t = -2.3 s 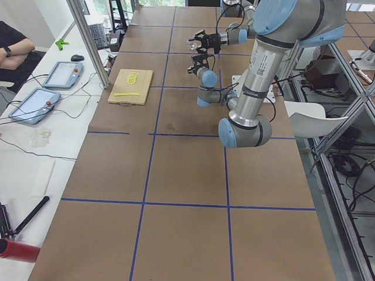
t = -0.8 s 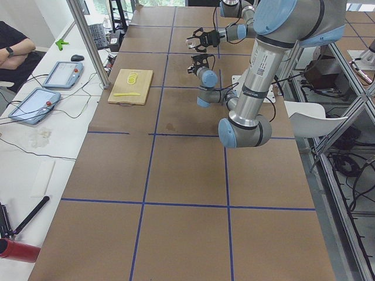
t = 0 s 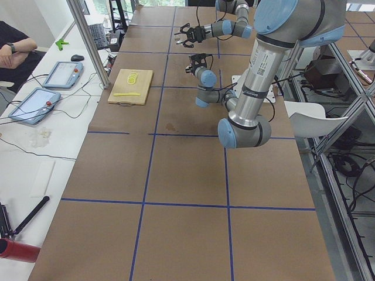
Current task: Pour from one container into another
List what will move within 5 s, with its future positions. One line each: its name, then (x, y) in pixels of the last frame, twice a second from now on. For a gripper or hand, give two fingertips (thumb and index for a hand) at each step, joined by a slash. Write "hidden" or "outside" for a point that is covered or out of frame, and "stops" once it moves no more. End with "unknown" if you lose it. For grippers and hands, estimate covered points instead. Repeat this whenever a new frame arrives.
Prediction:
metal jigger cup: (189, 68) (181, 67) (179, 71) (178, 76) (181, 88) (180, 98) (173, 106) (171, 113) (172, 120) (174, 125) (177, 127)
hand on the left: (10, 61)/(8, 66) (8, 57)/(7, 62) (10, 58)/(8, 63) (12, 60)/(10, 65) (14, 61)/(12, 67) (15, 62)/(14, 67) stops
robot's left gripper: (191, 67)/(194, 66) (183, 66)/(186, 66) (178, 70)/(181, 69) (178, 80)/(181, 79) (181, 92)/(184, 91) (187, 107)/(189, 105) (175, 113)/(178, 110) (167, 118)/(169, 115) (171, 123)/(173, 120) (173, 130)/(174, 127) (175, 130)/(176, 127)

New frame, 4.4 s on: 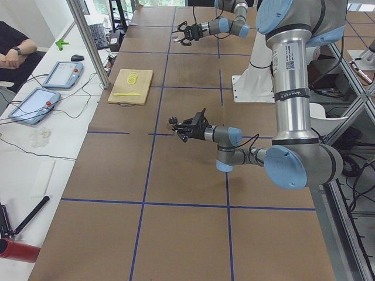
metal jigger cup: (173, 125) (176, 126) (178, 128) (179, 129) (180, 128) (181, 126) (181, 126) (182, 127) (182, 129) stops
hand on the left: (17, 62)/(16, 67) (17, 62)/(15, 67) (17, 63)/(16, 68) (18, 63)/(17, 68) (16, 61)/(15, 66) (14, 60)/(12, 64) (12, 57)/(10, 62) stops
robot's left gripper: (172, 129)/(174, 126) (174, 130)/(176, 127) (176, 132)/(177, 129) (177, 132)/(178, 129) (178, 129)/(179, 126) (179, 129)/(180, 127) (180, 129)/(181, 126) (181, 130)/(182, 127) (181, 132)/(183, 130) stops

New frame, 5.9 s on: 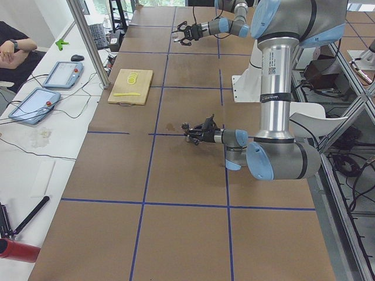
hand on the left: (12, 56)/(10, 61) (12, 56)/(10, 61) (12, 56)/(10, 61) (13, 56)/(11, 61) (14, 55)/(12, 61) (15, 56)/(13, 61) (17, 57)/(14, 62) (20, 54)/(19, 60) (22, 54)/(21, 61) stops
robot's left gripper: (185, 134)/(186, 132) (185, 134)/(186, 132) (185, 134)/(186, 132) (185, 135)/(187, 132) (187, 135)/(188, 132) (187, 135)/(188, 132) (186, 137)/(190, 130) (186, 137)/(191, 125) (185, 133)/(191, 120) (185, 126)/(192, 114) (179, 123)/(188, 112)

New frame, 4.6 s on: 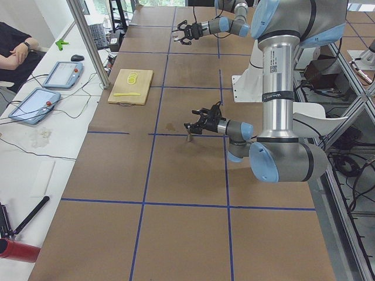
robot's left gripper: (184, 124)/(191, 112) (175, 124)/(185, 114) (160, 134)/(173, 125) (145, 145)/(158, 134) (143, 151)/(154, 138) (140, 176)/(151, 162) (152, 200)/(158, 182) (153, 212)/(157, 190) (153, 216)/(157, 193) (152, 213)/(157, 190) (154, 209)/(160, 187)

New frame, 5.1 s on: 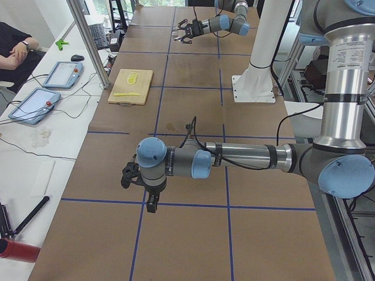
clear glass cup: (176, 35) (178, 34) (179, 33) (183, 35) (184, 38) (186, 41) (188, 44) (190, 46) (191, 47) stops
hand on the left: (25, 54)/(22, 60) (25, 55)/(22, 61) (25, 56)/(22, 62) (25, 55)/(22, 61) (25, 53)/(22, 59) (25, 51)/(23, 58) (25, 48)/(24, 54) (23, 49)/(21, 55) (20, 50)/(17, 57) (17, 52)/(14, 58) (15, 53)/(11, 59)
robot's right gripper: (174, 39)/(172, 31) (174, 38)/(173, 30) (177, 36)/(176, 29) (180, 36)/(179, 31) (181, 41)/(181, 36) (182, 43)/(183, 40) (185, 46)/(186, 42) (186, 48)/(187, 44) (188, 50)/(188, 46) stops

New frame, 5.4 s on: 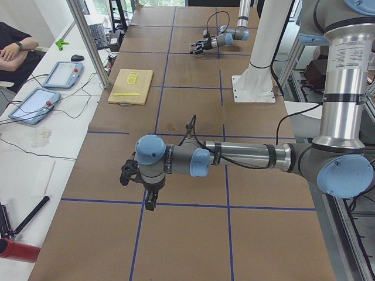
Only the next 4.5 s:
hand on the left: (13, 54)/(9, 60) (10, 53)/(4, 58) (8, 53)/(1, 57) (9, 54)/(2, 58) (10, 56)/(3, 60) (11, 57)/(4, 61) (11, 58)/(5, 63) stops
robot's right gripper: (189, 52)/(190, 46) (189, 53)/(190, 47) (189, 52)/(190, 46) (189, 51)/(190, 45) (189, 48)/(189, 41) (186, 41)/(186, 34) (177, 34)/(177, 27) (175, 21)/(174, 14) (182, 8)/(179, 1) (194, 6)/(192, 1)

